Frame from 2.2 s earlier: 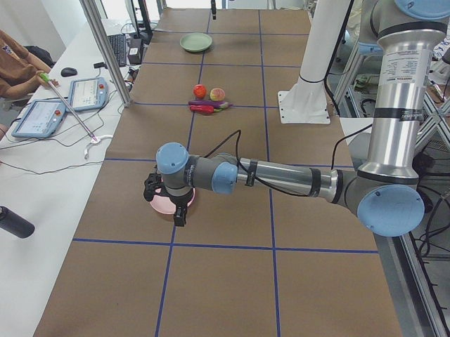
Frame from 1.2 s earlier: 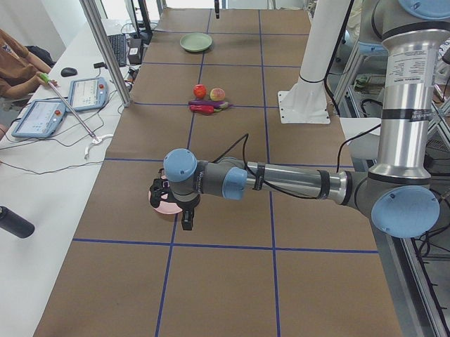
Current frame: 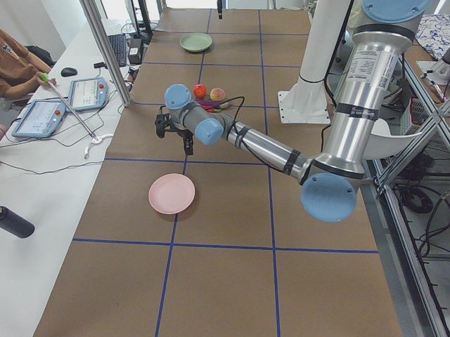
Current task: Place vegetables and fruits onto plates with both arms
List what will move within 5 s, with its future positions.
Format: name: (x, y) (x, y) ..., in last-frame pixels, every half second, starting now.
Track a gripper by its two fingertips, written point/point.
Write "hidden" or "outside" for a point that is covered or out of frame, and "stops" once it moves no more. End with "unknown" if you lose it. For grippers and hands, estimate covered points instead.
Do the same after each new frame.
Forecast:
robot's left gripper: (190, 155)/(190, 136) (201, 115)/(200, 100) (204, 108)/(206, 95) (201, 114)/(204, 106) (199, 114)/(201, 106) (198, 114)/(199, 105) (198, 112)/(199, 103) (198, 112)/(199, 104) (199, 113)/(200, 105) (200, 112)/(201, 106) (202, 110)/(203, 107)

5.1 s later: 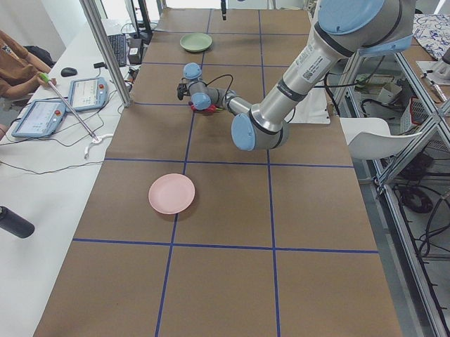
red chili pepper: (205, 108) (190, 123) (174, 138) (169, 160) (170, 185) (171, 203) stops
robot's left gripper: (202, 110)/(202, 106) (188, 103)/(188, 99) (172, 137)/(171, 132) (163, 181)/(162, 176) (165, 202)/(163, 185) (164, 180)/(161, 162) (179, 139)/(174, 123) (194, 115)/(190, 100) (197, 110)/(192, 96) (197, 109)/(192, 94) (205, 106)/(201, 92)
robot's right gripper: (225, 20)/(225, 17) (225, 20)/(224, 17) (220, 19)/(220, 17) (216, 23)/(217, 20) (217, 29)/(217, 27) (214, 44)/(216, 39) (210, 61)/(213, 55) (198, 78)/(204, 73) (197, 88)/(205, 83) (199, 91)/(207, 86) (196, 89)/(203, 85)

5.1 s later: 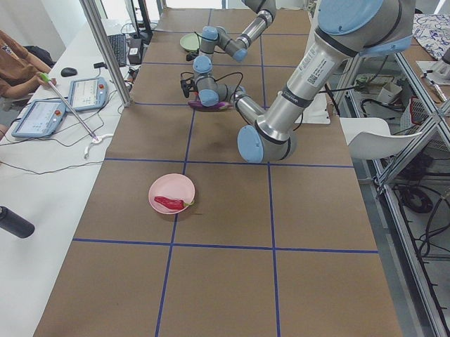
purple eggplant: (208, 105) (208, 104) (208, 103) (208, 103) (208, 102) (196, 117) (183, 132) (174, 148) (173, 164) (173, 179) (173, 192)
round red fruit: hidden hidden (180, 46) (182, 41) (185, 36) (191, 36) (198, 37) (203, 37) stops
robot's left gripper: (206, 107)/(202, 93) (208, 107)/(204, 94) (205, 109)/(203, 98) (207, 107)/(206, 98) (207, 105)/(206, 100) (195, 99)/(194, 93) (181, 116)/(179, 110) (175, 160)/(174, 154) (174, 189)/(174, 183) (172, 195)/(172, 188) (165, 188)/(166, 173)
robot's right gripper: (194, 87)/(201, 83) (180, 62)/(187, 59) (178, 46)/(185, 43) (180, 40)/(186, 37) (185, 36)/(190, 33) (194, 37)/(198, 33) (201, 38)/(204, 33) (198, 36)/(202, 31) (197, 35)/(200, 30) (200, 46)/(205, 43) (208, 59)/(214, 55)

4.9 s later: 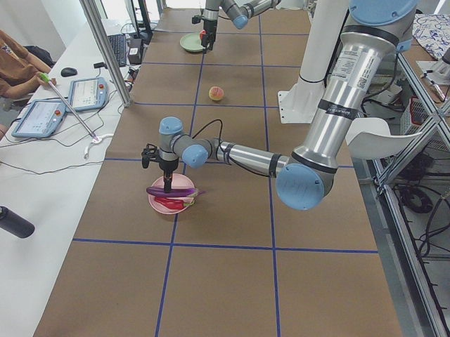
yellow-pink peach: (217, 93) (217, 93) (217, 93) (217, 93) (216, 94) (212, 90) (202, 77) (192, 64) (187, 53) (195, 47) (203, 41)
robot's left gripper: (166, 191)/(167, 176) (164, 180)/(164, 164) (166, 173)/(166, 157) (166, 173)/(166, 156) (166, 172)/(166, 156) (166, 171)/(166, 155) (166, 170)/(166, 154) (167, 168)/(166, 151) (167, 165)/(166, 148) (167, 163)/(166, 146) (167, 161)/(166, 145)
robot's right gripper: (206, 55)/(212, 52) (214, 74)/(221, 71) (217, 85)/(225, 82) (215, 90)/(224, 87) (213, 93)/(222, 90) (213, 94)/(221, 91) (212, 93)/(219, 90) (195, 74)/(203, 72) (183, 50)/(189, 47) (187, 43)/(193, 38) (191, 40)/(197, 33)

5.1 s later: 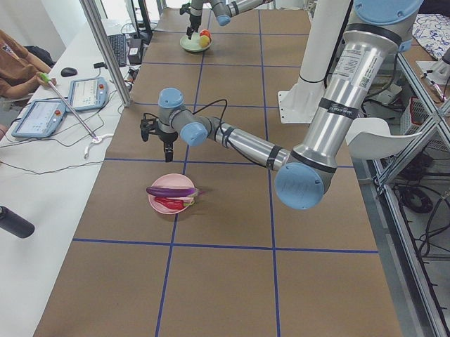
robot's left gripper: (167, 161)/(166, 144) (171, 162)/(170, 145) (169, 184)/(175, 167) (162, 210)/(170, 190) (174, 215)/(180, 192) (184, 213)/(188, 189) (185, 220)/(189, 196) (192, 227)/(194, 203) (197, 225)/(199, 201) stops
robot's right gripper: (191, 39)/(197, 32) (190, 28)/(195, 22) (192, 17)/(195, 12) (198, 10)/(200, 6) (209, 10)/(209, 5) stops

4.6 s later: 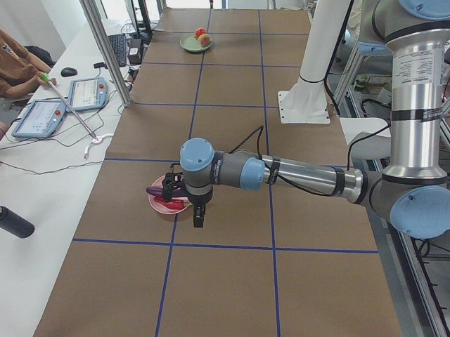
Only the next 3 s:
robot's left gripper: (200, 224)/(202, 200) (200, 223)/(203, 199) (201, 219)/(203, 195) (201, 217)/(204, 194) (203, 221)/(205, 197) (204, 233)/(205, 209) (205, 242)/(205, 218)

